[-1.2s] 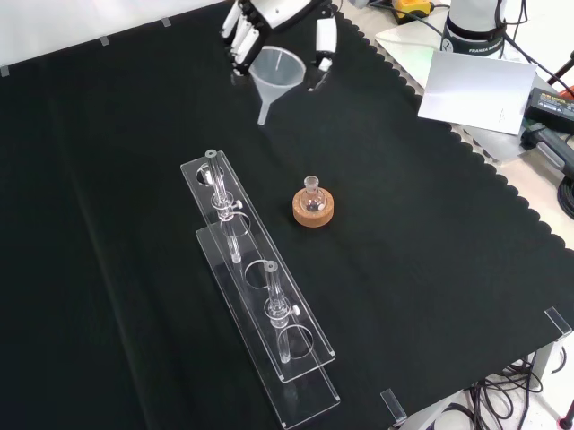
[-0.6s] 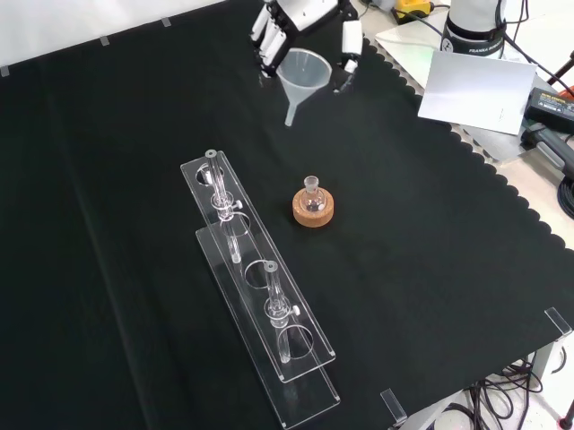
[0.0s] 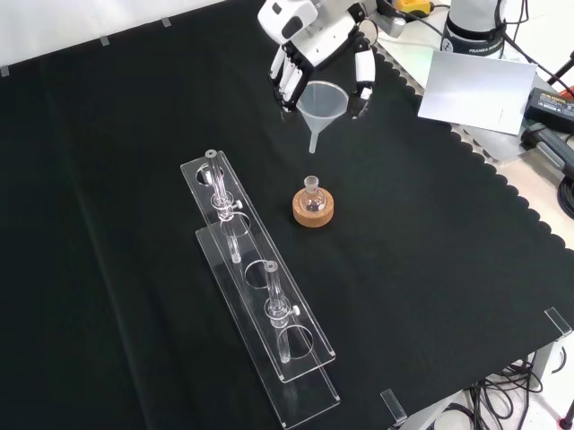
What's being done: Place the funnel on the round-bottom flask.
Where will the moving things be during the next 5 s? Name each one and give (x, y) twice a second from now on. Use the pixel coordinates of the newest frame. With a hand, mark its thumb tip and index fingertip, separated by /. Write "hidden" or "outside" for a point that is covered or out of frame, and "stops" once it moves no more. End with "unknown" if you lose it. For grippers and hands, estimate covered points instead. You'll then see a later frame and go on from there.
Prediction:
translucent plastic funnel: (321, 108) (320, 119) (317, 133) (312, 145) (310, 150) (309, 155) (310, 156) (310, 158) (310, 159) stops
white five-fingered robot hand: (355, 116)/(289, 117) (353, 126)/(289, 129) (349, 141)/(286, 145) (344, 152)/(282, 157) (341, 157)/(280, 163) (340, 163)/(280, 168) (340, 164)/(281, 170) (341, 166)/(282, 172) (341, 168)/(282, 174) (343, 170)/(284, 176) (345, 169)/(286, 176)

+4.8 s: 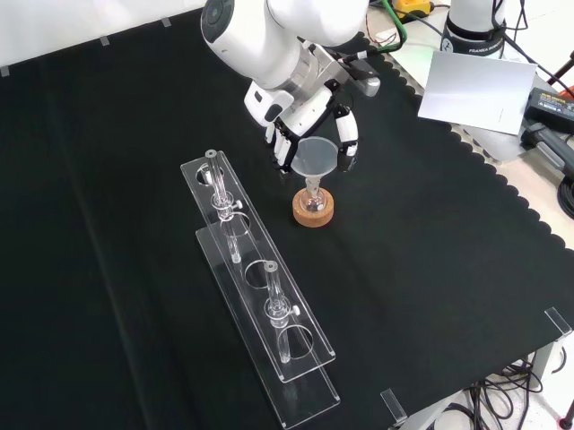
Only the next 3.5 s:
white five-fingered robot hand: (344, 170)/(285, 177) (346, 167)/(286, 175) (345, 165)/(283, 174) (350, 165)/(279, 175) (354, 166)/(275, 175) (349, 153)/(268, 161) (342, 136)/(260, 143) (335, 120)/(252, 125)

